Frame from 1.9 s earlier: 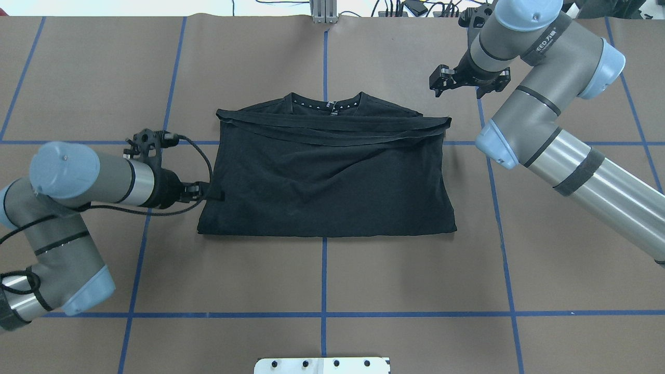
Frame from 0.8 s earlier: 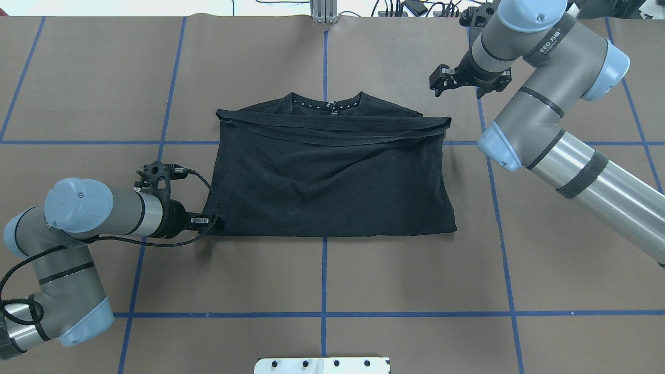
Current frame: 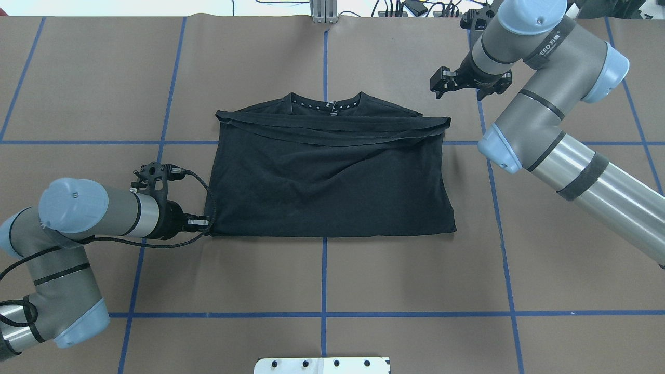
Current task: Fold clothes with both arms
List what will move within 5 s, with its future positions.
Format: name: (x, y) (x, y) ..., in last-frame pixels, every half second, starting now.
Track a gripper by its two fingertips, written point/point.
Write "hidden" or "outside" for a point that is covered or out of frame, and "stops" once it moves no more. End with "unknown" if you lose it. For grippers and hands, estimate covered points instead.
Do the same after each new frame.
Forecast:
black T-shirt: (329, 170) (308, 172) (263, 167) (245, 148) stops
robot's left gripper: (212, 227)/(213, 227) (182, 202)/(183, 203) (138, 133)/(139, 133) (147, 78)/(148, 79) (133, 51)/(152, 58) (99, 49)/(129, 64) (85, 63)/(113, 78) stops
robot's right gripper: (439, 96)/(476, 97) (438, 98)/(476, 99) (436, 100)/(474, 101) (434, 102)/(472, 102) (422, 106)/(460, 106) (363, 124)/(401, 121) (304, 166)/(341, 152) (286, 204)/(315, 179) (296, 204)/(312, 187) (299, 202)/(311, 190) (303, 198)/(307, 194)

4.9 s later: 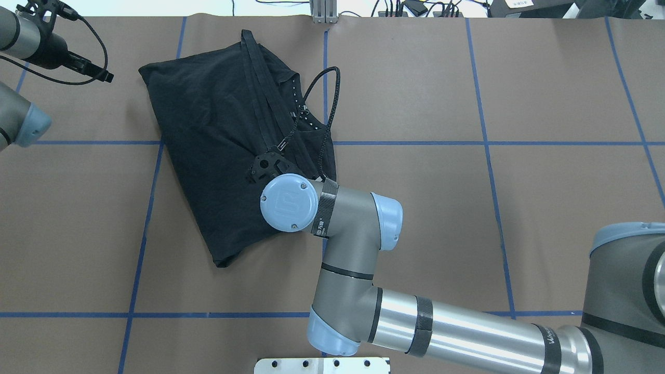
black T-shirt: (240, 145) (240, 145) (243, 148) (268, 163) stops
robot's right gripper: (303, 199)/(308, 194) (305, 195)/(305, 194) (328, 194)/(328, 194) (364, 206)/(364, 206) (357, 212)/(377, 198) (322, 180)/(354, 160) (305, 162)/(336, 141) (305, 161)/(334, 139) (310, 158)/(338, 135) (327, 134)/(354, 110) (343, 120)/(371, 96)

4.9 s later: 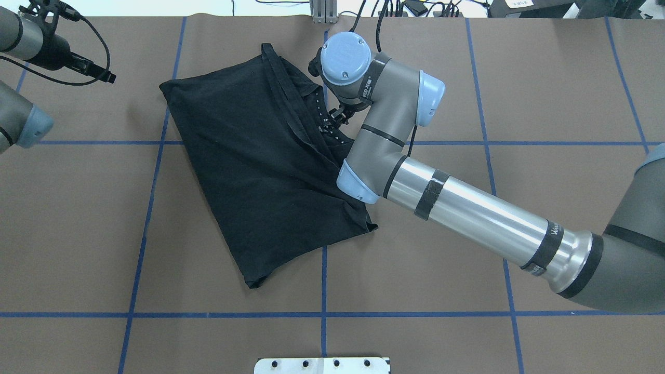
robot's left gripper: (86, 66)/(115, 80) (86, 66)/(115, 80) (87, 67)/(115, 80) (87, 67)/(115, 81) (87, 67)/(115, 81) (87, 67)/(115, 81) (87, 67)/(115, 80) (89, 64)/(119, 75) (105, 89)/(136, 88) (150, 150)/(180, 138) (200, 227)/(224, 201)
robot's right gripper: (345, 121)/(372, 97) (303, 127)/(334, 106) (286, 140)/(314, 117) (296, 143)/(319, 119) (305, 138)/(323, 118) (321, 124)/(338, 105) (329, 114)/(348, 95) (310, 127)/(344, 114) (325, 161)/(361, 165) (336, 170)/(370, 181) (332, 167)/(366, 181)

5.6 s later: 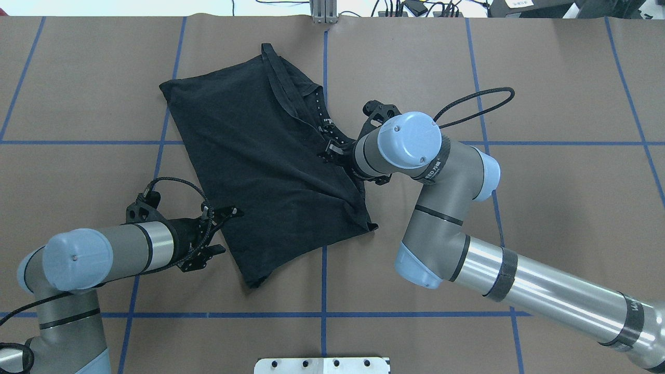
black T-shirt: (269, 164) (269, 164) (269, 164) (269, 164) (270, 168) (268, 188) (266, 192) stops
robot's left gripper: (227, 249)/(245, 216) (238, 271)/(257, 239) (255, 280)/(268, 257) (259, 270)/(265, 260) (267, 270)/(267, 270) (252, 297)/(253, 297) (246, 306)/(246, 305) stops
robot's right gripper: (327, 161)/(360, 176) (326, 161)/(360, 176) (326, 160)/(359, 176) (324, 162)/(358, 178) (327, 164)/(362, 179) (336, 191)/(372, 201) (326, 220)/(363, 228) (329, 232)/(365, 239) (333, 238)/(361, 243) (336, 239)/(360, 243) (346, 240)/(349, 241)

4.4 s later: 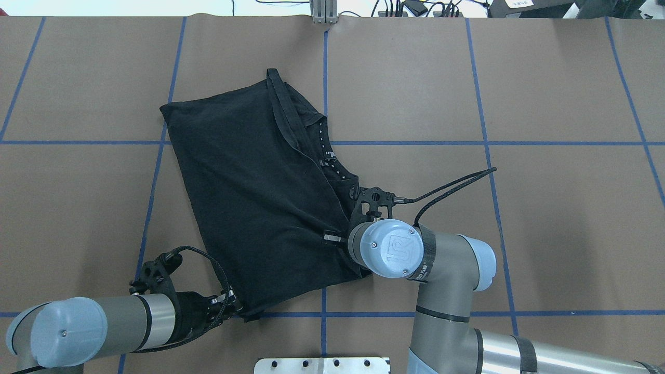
black T-shirt: (265, 194) (265, 194) (267, 197) (285, 215) (302, 248) (304, 230) (305, 214) (305, 200) (306, 187) (306, 177) (306, 169)
robot's left gripper: (247, 307)/(247, 306) (247, 307)/(247, 306) (248, 307)/(248, 307) (252, 311)/(252, 310) (260, 320)/(260, 320) (246, 277)/(246, 277) (248, 211)/(248, 210) (255, 169)/(255, 169) (248, 155)/(248, 155) (243, 150)/(243, 150) (235, 138)/(235, 138)
robot's right gripper: (336, 239)/(360, 243) (346, 240)/(350, 241) (348, 243)/(350, 243) (363, 278)/(366, 278) (364, 321)/(367, 321) (369, 292)/(372, 292) (352, 221)/(355, 222) (347, 171)/(350, 171) (336, 142)/(338, 142) (344, 131)/(346, 131) (348, 124)/(351, 125)

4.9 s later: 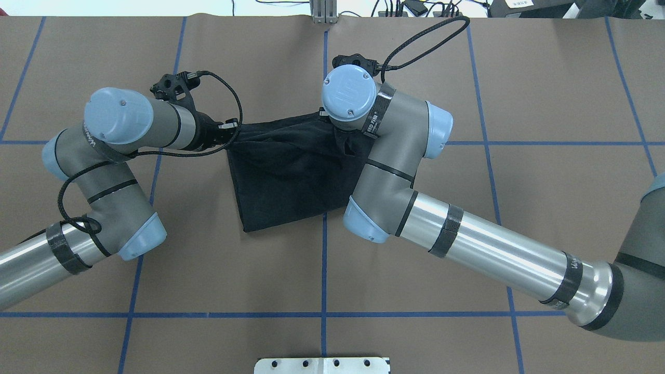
black T-shirt: (306, 169) (306, 166) (306, 163) (306, 161) (306, 161) (306, 161) (306, 160) (306, 157) stops
robot's left gripper: (235, 139)/(236, 139) (238, 130)/(238, 129) (231, 124)/(247, 118) (211, 106)/(245, 96) (206, 104)/(240, 96) (205, 104)/(239, 96) (205, 104)/(239, 96) (203, 104)/(237, 97) (201, 105)/(235, 98) (178, 100)/(215, 98) (75, 76)/(119, 89)
robot's right gripper: (348, 125)/(350, 125) (349, 122)/(351, 122) (346, 118)/(359, 120) (313, 101)/(351, 109) (295, 154)/(331, 156) (323, 159)/(324, 159) (335, 136)/(335, 136) (348, 99)/(348, 99) (352, 67)/(352, 67) (363, 59)/(393, 58) (434, 71)/(476, 62)

